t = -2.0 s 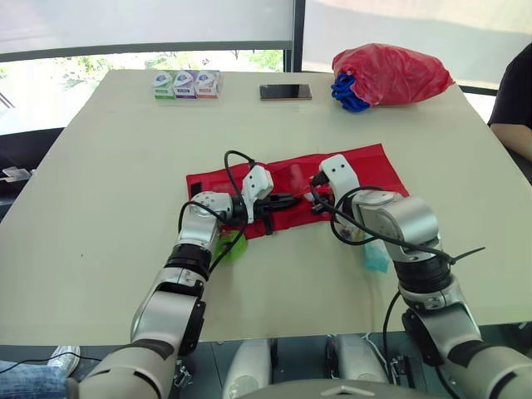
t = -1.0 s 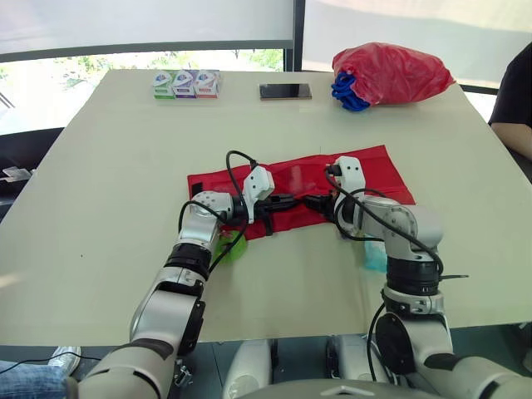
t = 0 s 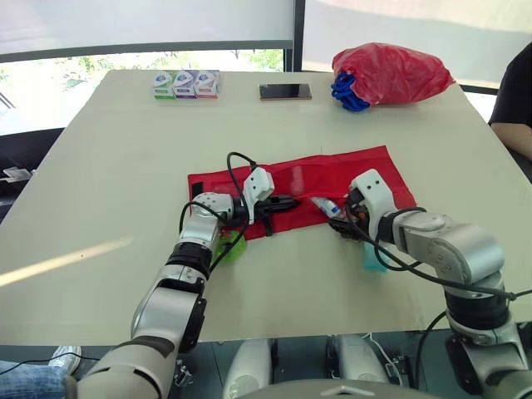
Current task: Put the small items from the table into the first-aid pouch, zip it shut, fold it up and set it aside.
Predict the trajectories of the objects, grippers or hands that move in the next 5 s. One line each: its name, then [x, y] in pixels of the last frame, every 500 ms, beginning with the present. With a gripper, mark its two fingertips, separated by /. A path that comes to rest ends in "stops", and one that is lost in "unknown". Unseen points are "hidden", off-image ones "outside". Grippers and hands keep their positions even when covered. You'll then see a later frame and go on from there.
small white and blue tube: [327, 207] [326, 207] [326, 208] [319, 194] [315, 186] [315, 184] [314, 182] stops
right gripper: [327, 222]/[332, 218] [330, 219]/[334, 215] [332, 217]/[337, 213] [316, 204]/[321, 200] [312, 200]/[318, 195] [316, 201]/[322, 197] [334, 209]/[340, 203] [371, 227]/[381, 215] [407, 244]/[422, 228] [456, 259]/[478, 225] [421, 255]/[440, 213]

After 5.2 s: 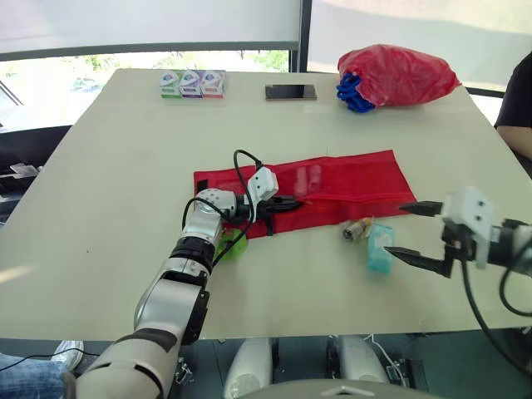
red first-aid pouch: [303, 195] [301, 195] [301, 195] [301, 195] [301, 195] [302, 195] [303, 196] [302, 197] [296, 195] [284, 196] [287, 202]
green plush donut zipper pull: [228, 244] [228, 244] [228, 244] [228, 244] [229, 244] [230, 246] [231, 247] [232, 248] [234, 252] [252, 273] [245, 274]
small white and blue tube: [315, 178] [314, 178] [313, 178] [313, 178] [313, 178] [315, 178] [316, 178] [316, 178] [312, 177] [299, 170] [303, 175]
small amber bottle with silver cap: [357, 229] [356, 229] [346, 221] [333, 211] [321, 201] [322, 202] [324, 202] [324, 202] [321, 201] hidden [321, 205]
right gripper: [383, 248]/[398, 208] [355, 250]/[366, 215] [340, 239]/[349, 211] [329, 224]/[337, 204] [317, 209]/[324, 197] [319, 209]/[327, 198] [321, 209]/[329, 199] [322, 207]/[329, 199] [316, 202]/[322, 195] [314, 190]/[320, 181] [322, 202]/[327, 195]

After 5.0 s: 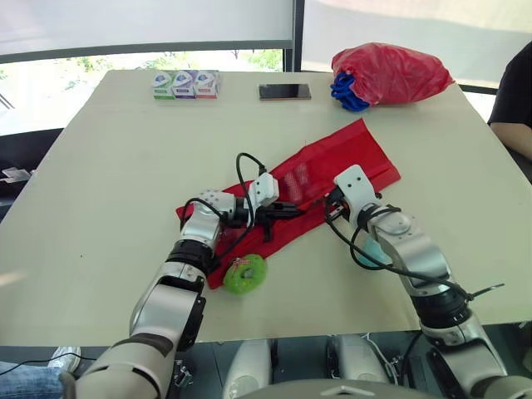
green plush donut zipper pull: [245, 274] [225, 266] [224, 267] [228, 274] [224, 273] [219, 266] [213, 260] [207, 254] [208, 251] stops
small white and blue tube: [303, 175] [302, 185] [303, 186] [301, 185] [303, 187] [300, 186] [298, 185] [295, 184] [296, 182] stops
small amber bottle with silver cap: [321, 205] [313, 212] [311, 212] [313, 214] [313, 216] [308, 214] [303, 212] [298, 210] stops
left gripper: [305, 210]/[305, 214] [294, 215]/[294, 218] [296, 215]/[296, 218] [297, 217]/[297, 220] [297, 219]/[297, 222] [291, 214]/[291, 218] [285, 210]/[286, 215] [279, 206]/[281, 211] [283, 197]/[284, 214] [286, 187]/[287, 217] [299, 180]/[300, 217]
right gripper: [322, 202]/[327, 195] [321, 213]/[326, 208] [315, 215]/[319, 210] [319, 216]/[323, 211] [326, 221]/[330, 216] [332, 221]/[336, 217] [337, 221]/[341, 218] [343, 221]/[347, 219] [368, 239]/[382, 225] [393, 257]/[417, 231] [404, 265]/[433, 234]

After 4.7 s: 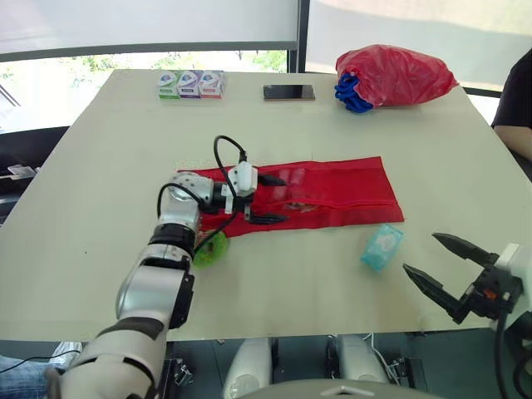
red first-aid pouch: [285, 199] [286, 197] [287, 197] [286, 197] [286, 196] [277, 197] [271, 198] [269, 198] [273, 199] [279, 203] [288, 207]
green plush donut zipper pull: [209, 249] [210, 247] [209, 247] [208, 246] [207, 246] [198, 244] [192, 244] [190, 244] [191, 243] [193, 242] [196, 243]
small white and blue tube: [297, 180] [298, 180] [299, 179] [299, 179] [299, 178] [290, 180] [284, 181] [283, 180] [286, 183] [293, 187] [301, 190]
light blue wipes packet: [382, 247] [383, 247] [383, 248] [383, 248] [383, 248] [384, 248] [384, 244] [386, 241] [384, 239] [370, 231] [369, 228]
left gripper: [288, 184]/[288, 219] [306, 177]/[308, 216] [323, 180]/[325, 211] [340, 187]/[340, 204] [356, 194]/[356, 197] [347, 196]/[347, 199] [342, 197]/[342, 200] [343, 197]/[343, 201] [348, 202]/[348, 205] [357, 209]/[357, 212] [366, 216]/[366, 219]
right gripper: [403, 264]/[431, 234] [404, 266]/[433, 235] [407, 263]/[439, 233] [411, 258]/[446, 228] [415, 254]/[453, 224] [391, 252]/[429, 235] [376, 253]/[405, 248] [383, 260]/[397, 259] [386, 260]/[395, 258] [368, 251]/[377, 249] [365, 249]/[372, 246]

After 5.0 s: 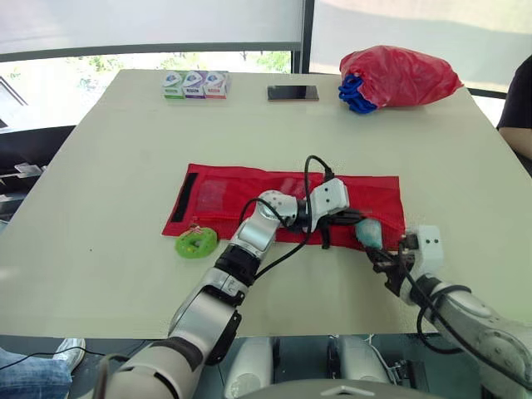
red first-aid pouch: [288, 207] [293, 209] [298, 216] [304, 214] [303, 214] [303, 213] [312, 214] [346, 222] [380, 229] [387, 230] [387, 231]
green plush donut zipper pull: [196, 243] [199, 244] [201, 254] [206, 254] [209, 257] [211, 259] [217, 260] [246, 263] [275, 266] [281, 267] [282, 268]
small white and blue tube: [301, 190] [305, 193] hidden [315, 198] [314, 198] [314, 198] [322, 198] [355, 204] [387, 211] [394, 212] [394, 213]
small amber bottle with silver cap: hidden hidden hidden hidden hidden [318, 226] [326, 227] [360, 236] [395, 244] [401, 246] [402, 247]
light blue wipes packet: [369, 228] [375, 205] [377, 210] [380, 207] [379, 202] [379, 199] [387, 201] [424, 210] [460, 220] [466, 222] [467, 222]
left gripper: [366, 216]/[366, 219] [372, 224]/[372, 228] [377, 220]/[377, 224] [379, 218]/[379, 221] [354, 200]/[353, 222] [316, 185]/[313, 224] [258, 188]/[254, 234] [253, 191]/[253, 234] [247, 194]/[251, 234] [249, 206]/[263, 227] [274, 225]/[283, 232]
right gripper: [365, 249]/[372, 246] [376, 230]/[383, 225] [352, 234]/[380, 224] [362, 261]/[388, 239] [389, 252]/[418, 240] [409, 243]/[438, 238] [411, 237]/[432, 233] [448, 247]/[463, 245] [486, 258]/[494, 257] [448, 248]/[464, 226] [401, 239]/[426, 203]

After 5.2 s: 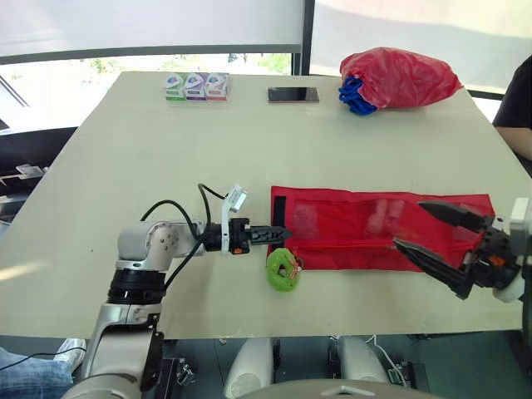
red first-aid pouch: [387, 231] [380, 225] [372, 219] [364, 214] [359, 212] [358, 212] [356, 212] stops
green plush donut zipper pull: [283, 269] [276, 261] [269, 253] [262, 247] [258, 245] [261, 242] [285, 234] [338, 230] [402, 234] [466, 239] [505, 241]
small white and blue tube: [394, 214] [387, 209] [381, 204] [371, 200] [366, 199] [365, 198] [364, 198] [362, 198] [360, 199] stops
small amber bottle with silver cap: [402, 247] [393, 241] [385, 236] hidden [372, 230] [371, 230] [371, 229] hidden hidden hidden hidden
light blue wipes packet: [467, 223] hidden hidden [436, 210] [435, 209] [434, 208] [433, 207] [431, 207] [431, 208] stops
left gripper: [290, 232]/[293, 234] [280, 223]/[283, 225] [269, 214]/[273, 216] [259, 206]/[262, 208] [255, 205]/[257, 208] [254, 208]/[257, 210] [253, 210]/[255, 212] [250, 212]/[253, 214] [248, 211]/[250, 214] stops
right gripper: [392, 239]/[417, 203] [366, 243]/[388, 202] [340, 246]/[358, 202] [283, 266]/[294, 222] [254, 275]/[260, 238] [261, 258]/[264, 240] [286, 242]/[291, 235] [339, 236]/[346, 230] [403, 240]/[409, 233] [468, 243]/[473, 237] [506, 244]/[511, 239]

